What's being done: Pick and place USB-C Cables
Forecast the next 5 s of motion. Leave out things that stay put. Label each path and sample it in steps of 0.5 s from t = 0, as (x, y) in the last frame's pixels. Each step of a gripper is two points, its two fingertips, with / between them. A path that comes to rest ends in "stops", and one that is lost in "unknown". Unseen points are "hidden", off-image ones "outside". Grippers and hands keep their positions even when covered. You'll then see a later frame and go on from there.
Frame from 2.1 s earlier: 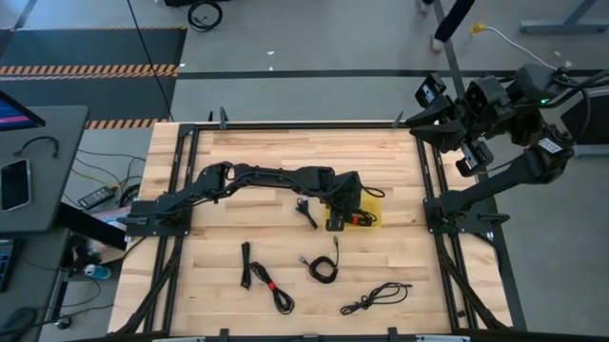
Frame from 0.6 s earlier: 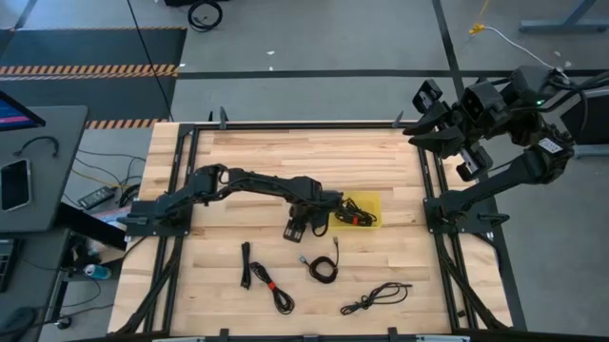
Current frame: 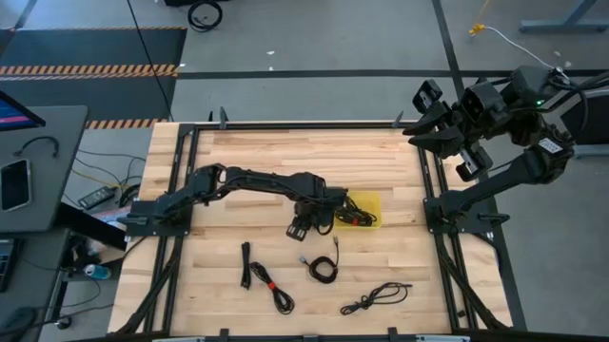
small black bundled cable: hidden (305, 212) hidden hidden (299, 212) hidden hidden hidden hidden (338, 213) (338, 213)
robot's left gripper: (308, 218)/(305, 225) (314, 211)/(311, 218) (314, 213)/(308, 222) (310, 213)/(304, 222) (300, 216)/(299, 218) (346, 206)/(345, 208) (359, 208)/(359, 210) (353, 206)/(352, 207) (346, 212)/(345, 214) (349, 211)/(348, 219) (336, 187)/(338, 197)
robot's right gripper: (410, 140)/(405, 132) (410, 140)/(405, 132) (410, 140)/(405, 132) (410, 140)/(405, 132) (410, 140)/(405, 132) (409, 141)/(404, 133) (405, 143)/(400, 135) (397, 145)/(392, 137) (399, 143)/(394, 135) (398, 144)/(393, 136) (387, 145)/(385, 138)

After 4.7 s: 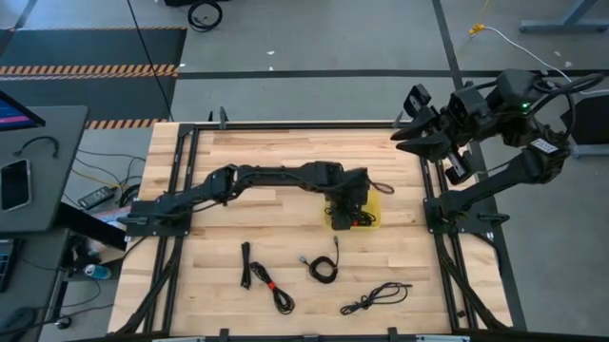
small black bundled cable: (338, 213) (338, 213) (338, 213) (338, 213) (338, 213) (334, 213) (334, 213) (335, 213) (335, 213) (333, 214) (325, 215)
yellow plastic tray: (352, 210) (352, 210) (352, 210) (352, 210) (352, 210) (348, 210) (348, 210) (348, 210) (348, 210) (346, 210) (338, 211)
coiled black cable with red tie: (355, 217) (355, 217) (355, 217) (355, 217) (355, 217) (351, 217) (351, 217) (351, 217) (351, 217) (349, 217) (341, 217)
robot's left gripper: (351, 205)/(351, 215) (312, 182)/(314, 192) (300, 196)/(302, 206) (292, 186)/(294, 197) (260, 174)/(264, 185) (226, 181)/(231, 191) (214, 189)/(221, 198) (220, 189)/(226, 198) stops
robot's right gripper: (398, 145)/(393, 138) (384, 147)/(384, 143) (403, 154)/(403, 154) (413, 175)/(413, 175) (388, 207)/(388, 207) (375, 204)/(375, 204) (371, 194)/(371, 194) (397, 189)/(397, 189) (396, 194)/(396, 194) (382, 204)/(382, 204) (366, 207)/(366, 207)

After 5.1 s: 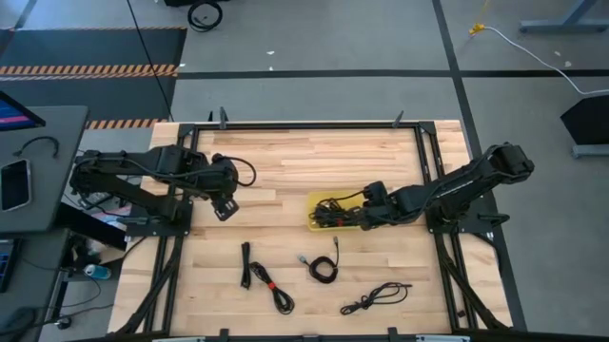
small black bundled cable: (323, 216) (314, 218) (311, 218) (311, 218) (311, 218) (311, 218) (311, 218) (307, 218) (296, 219) stops
yellow plastic tray: (336, 211) (326, 212) (323, 213) (323, 213) (323, 213) (323, 213) (322, 213) (318, 213) (306, 216) stops
coiled black cable with red tie: (339, 218) (330, 219) (326, 219) (326, 219) (326, 219) (326, 219) (326, 219) (322, 220) (310, 223) stops
robot's right gripper: (364, 206)/(364, 206) (355, 205)/(355, 205) (349, 211)/(349, 211) (366, 206)/(366, 206) (363, 213)/(363, 213) (361, 207)/(361, 207) (356, 211)/(356, 211) (345, 218)/(345, 218) (342, 218)/(342, 218) (336, 199)/(336, 199) (320, 217)/(320, 217)

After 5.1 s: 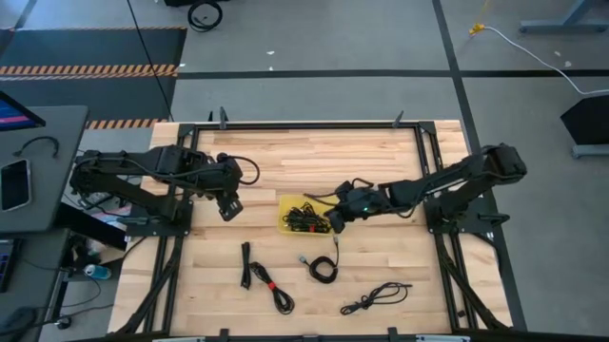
straight folded black cable: (245, 265) (245, 265) (245, 265) (245, 265) hidden (245, 264) (245, 260) (245, 259) (247, 256) (245, 234) (265, 192)
robot's left gripper: (233, 188)/(239, 198) (232, 208)/(236, 215) (232, 242)/(241, 246) (235, 261)/(248, 264) (238, 267)/(251, 271) (230, 290)/(243, 295) (242, 278)/(255, 282) (246, 276)/(258, 280) (244, 276)/(250, 279) (234, 261)/(235, 262) (257, 207)/(258, 208)
robot's right gripper: (324, 214)/(324, 214) (349, 176)/(349, 176) (363, 162)/(363, 162) stops

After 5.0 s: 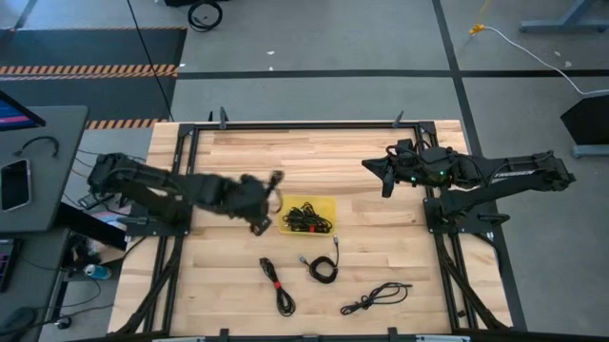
straight folded black cable: (265, 192) (289, 201) (295, 206) (296, 211) stops
robot's left gripper: (257, 207)/(258, 208) (280, 200)/(280, 202) (287, 215)/(286, 216) (288, 212)/(287, 214) (286, 213)/(286, 215) (296, 191)/(297, 203) (283, 209)/(282, 222) (274, 245)/(271, 258) (276, 262)/(270, 274) (273, 264)/(266, 274) (273, 261)/(268, 269)
robot's right gripper: (363, 162)/(363, 162) (363, 159)/(363, 159) (360, 160)/(360, 160) (357, 162)/(357, 162) (357, 163)/(357, 163) (357, 164)/(357, 164) (357, 167)/(357, 167) (355, 174)/(355, 174) stops

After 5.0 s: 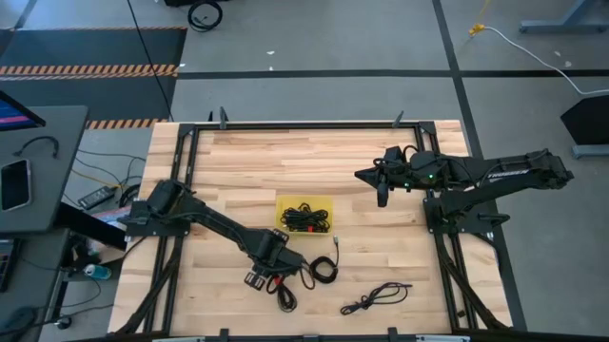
long black cable bundle with red tie: (279, 283) (306, 262) (320, 211) (309, 213) (308, 218) (309, 218) (308, 219) (310, 219) stops
robot's left gripper: (273, 261)/(268, 269) (288, 250)/(287, 252) (299, 189)/(300, 191) (290, 218)/(291, 219) (293, 217)/(294, 221) (292, 208)/(296, 219) (258, 195)/(262, 203) (270, 213)/(270, 213) (278, 224)/(279, 224) (276, 211)/(276, 211) (273, 159)/(273, 159)
robot's right gripper: (355, 174)/(355, 174) (355, 174)/(355, 174) (355, 174)/(355, 174) (355, 173)/(355, 173) (355, 173)/(355, 173) (355, 173)/(355, 173) (355, 173)/(355, 173) (355, 174)/(355, 174) (355, 174)/(355, 174) (358, 174)/(358, 174) (366, 214)/(366, 214)

